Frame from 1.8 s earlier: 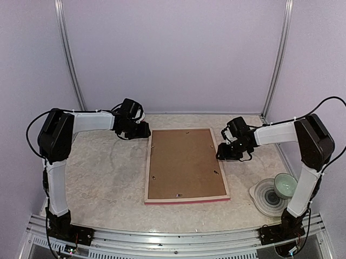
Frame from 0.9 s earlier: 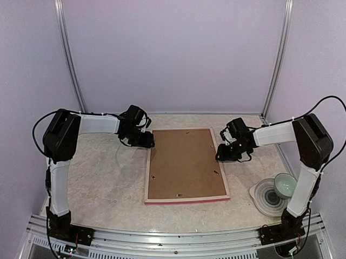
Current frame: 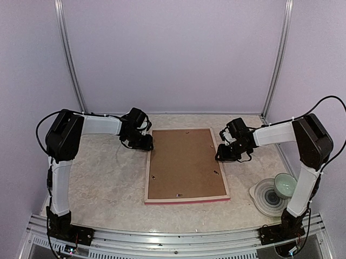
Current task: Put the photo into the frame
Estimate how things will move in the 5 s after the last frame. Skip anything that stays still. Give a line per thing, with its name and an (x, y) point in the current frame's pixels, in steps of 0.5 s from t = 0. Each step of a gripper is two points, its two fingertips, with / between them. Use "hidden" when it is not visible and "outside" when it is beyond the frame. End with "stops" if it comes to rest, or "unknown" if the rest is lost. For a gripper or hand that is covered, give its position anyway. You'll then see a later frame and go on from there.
robot's left gripper: (145, 148)/(153, 149) (148, 148)/(152, 148) (148, 147)/(152, 147) (149, 146)/(152, 146) (149, 147)/(155, 147) (148, 146)/(156, 146) (147, 144)/(154, 144) (146, 145)/(152, 145) (147, 144)/(152, 144) (148, 137)/(154, 137) (148, 140)/(154, 140)

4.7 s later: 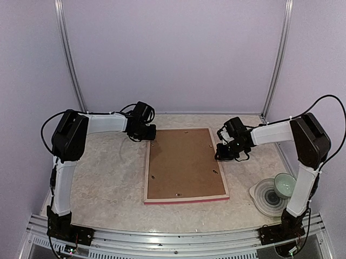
robot's left gripper: (149, 137)/(155, 137) (148, 140)/(153, 141) (144, 143)/(151, 144) (146, 144)/(151, 145) (146, 145)/(151, 145) (146, 146)/(151, 146) (146, 146)/(152, 146) (146, 146)/(151, 147) (147, 146)/(150, 146) (142, 143)/(154, 143) (142, 162)/(156, 163)

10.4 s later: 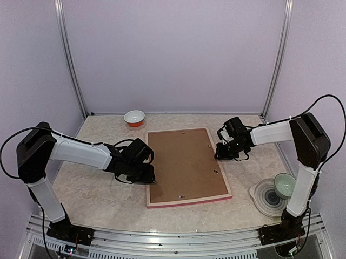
robot's left gripper: (146, 179)/(154, 179) (146, 179)/(154, 179) (147, 179)/(153, 179) (146, 179)/(152, 179) (146, 179)/(155, 180) (146, 181)/(153, 182) (146, 182)/(151, 182) (146, 182)/(151, 182) (145, 181)/(152, 181) (143, 177)/(151, 178) (138, 172)/(151, 175)

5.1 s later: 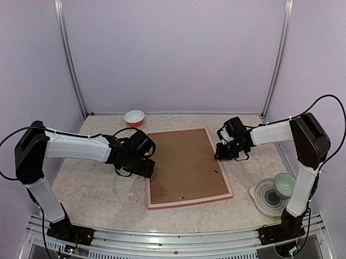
robot's left gripper: (139, 168)/(153, 172) (142, 170)/(153, 178) (143, 174)/(153, 182) (145, 175)/(152, 181) (145, 175)/(152, 181) (145, 175)/(152, 182) (145, 176)/(152, 182) (144, 175)/(152, 182) (145, 177)/(151, 182) (145, 177)/(151, 181) (137, 170)/(150, 179)

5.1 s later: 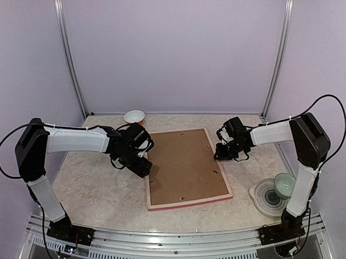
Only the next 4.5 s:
robot's left gripper: (134, 165)/(148, 173) (131, 151)/(147, 152) (139, 148)/(150, 147) (139, 148)/(149, 147) (140, 150)/(148, 149) (141, 151)/(150, 150) (142, 151)/(149, 150) (143, 151)/(148, 150) (141, 150)/(151, 150) (136, 153)/(149, 152)

